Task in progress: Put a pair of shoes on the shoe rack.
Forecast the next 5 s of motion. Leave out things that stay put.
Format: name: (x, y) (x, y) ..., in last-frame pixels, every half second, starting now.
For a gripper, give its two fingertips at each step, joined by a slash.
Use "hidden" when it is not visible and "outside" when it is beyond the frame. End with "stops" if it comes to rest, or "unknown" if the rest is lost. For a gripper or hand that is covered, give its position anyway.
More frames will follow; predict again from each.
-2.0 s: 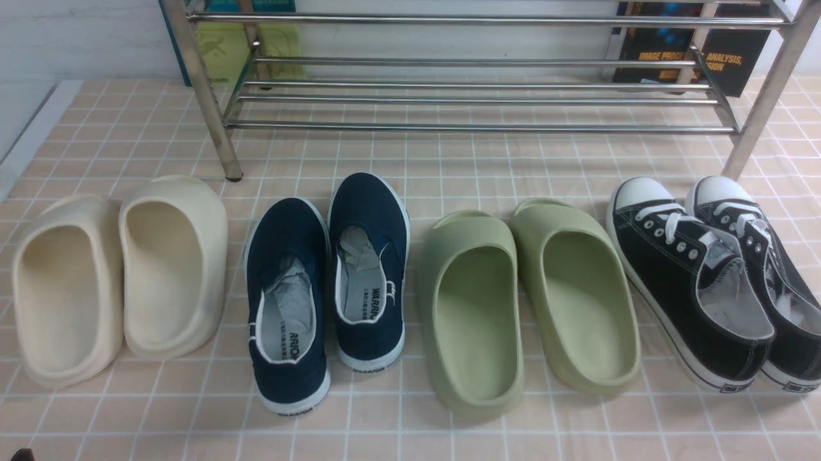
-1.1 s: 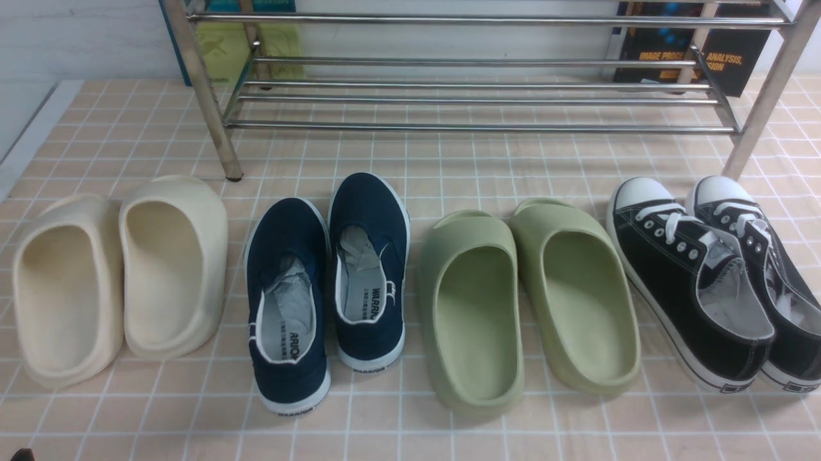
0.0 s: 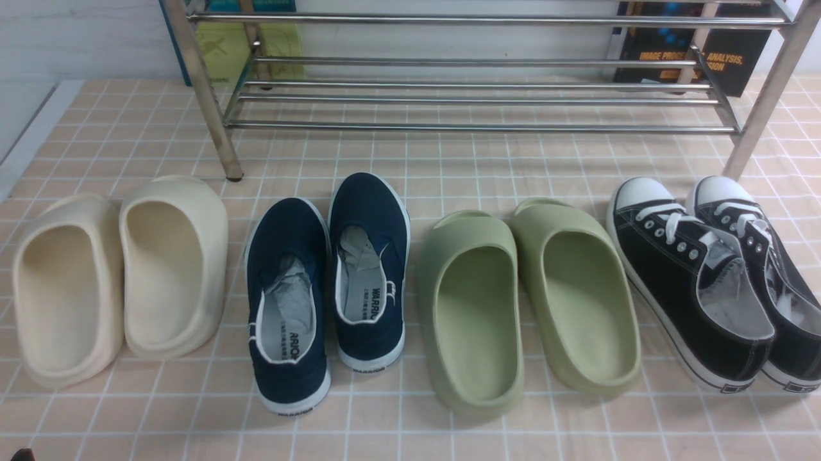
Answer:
navy canvas shoe: (287, 305) (287, 305) (287, 305) (287, 305) (287, 305) (287, 305) (287, 305) (286, 304) (281, 234) (281, 168) (288, 129)
robot's left gripper: outside outside outside/(8, 447) outside outside outside (195, 306)/(261, 316) (264, 351)/(304, 354) (243, 294)/(248, 294) (266, 162)/(271, 162) (261, 114)/(265, 114)

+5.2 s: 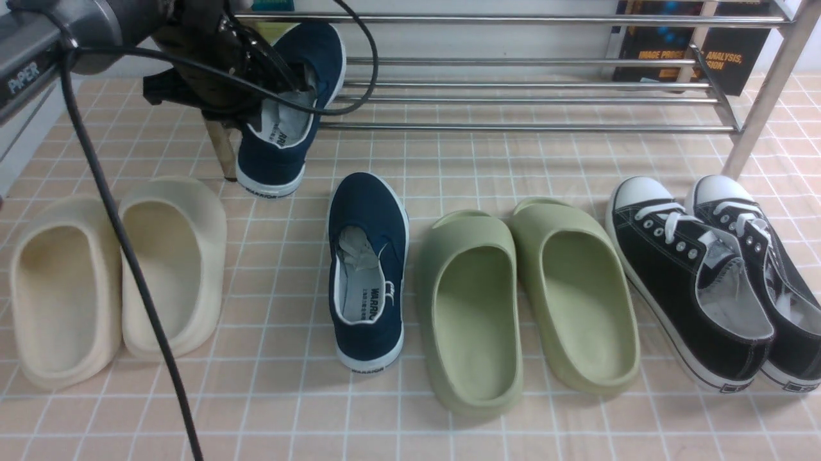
navy canvas shoe: (291, 110) (300, 104) (308, 98) (317, 92) (319, 87) (320, 82) stops
navy canvas shoe: (368, 271) (368, 271) (368, 271) (368, 271) (368, 271) (368, 271) (368, 271) (368, 271) (366, 271) (369, 237) (387, 152)
robot's left gripper: (285, 114)/(289, 114) (318, 89)/(326, 88) (262, 39)/(296, 39) (304, 169)/(305, 169) (334, 118)/(334, 118) (297, 84)/(299, 84) (310, 121)/(314, 122) (310, 271)/(332, 274) (350, 320)/(395, 324) (344, 256)/(347, 257) (373, 174)/(376, 174)

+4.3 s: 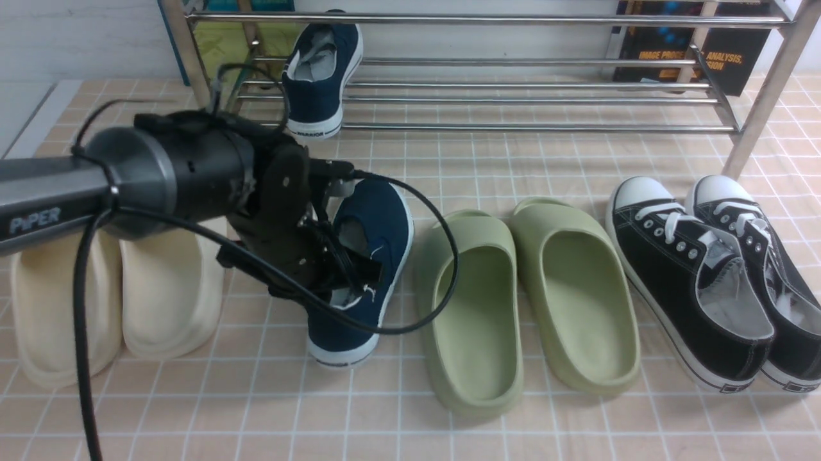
navy canvas shoe: (362, 270) (380, 186) (398, 102) (402, 79) (378, 85) (380, 84) (391, 76) stops
robot's left gripper: (356, 311)/(363, 312) (370, 160)/(373, 161) (394, 112)/(397, 111) (405, 89)/(411, 87) (369, 66)/(400, 55) (371, 129)/(374, 130) (409, 94)/(409, 94) (357, 10)/(358, 10) (81, 23)/(85, 24) outside outside

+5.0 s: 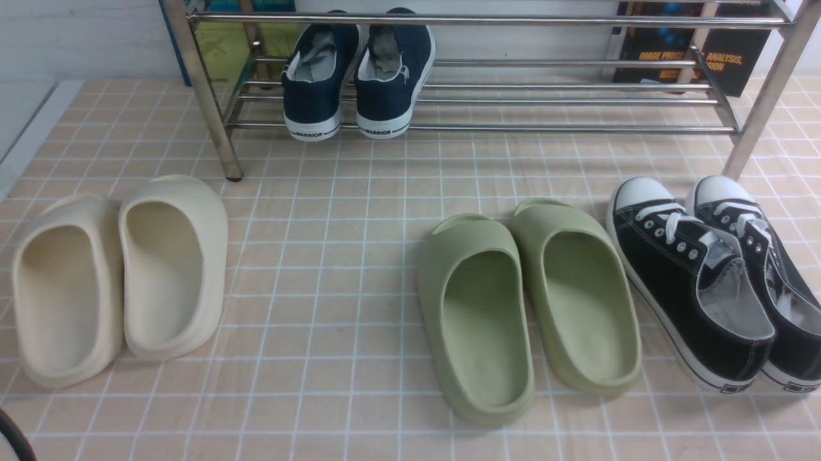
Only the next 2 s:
robot's left gripper: outside outside outside/(3, 436) outside outside

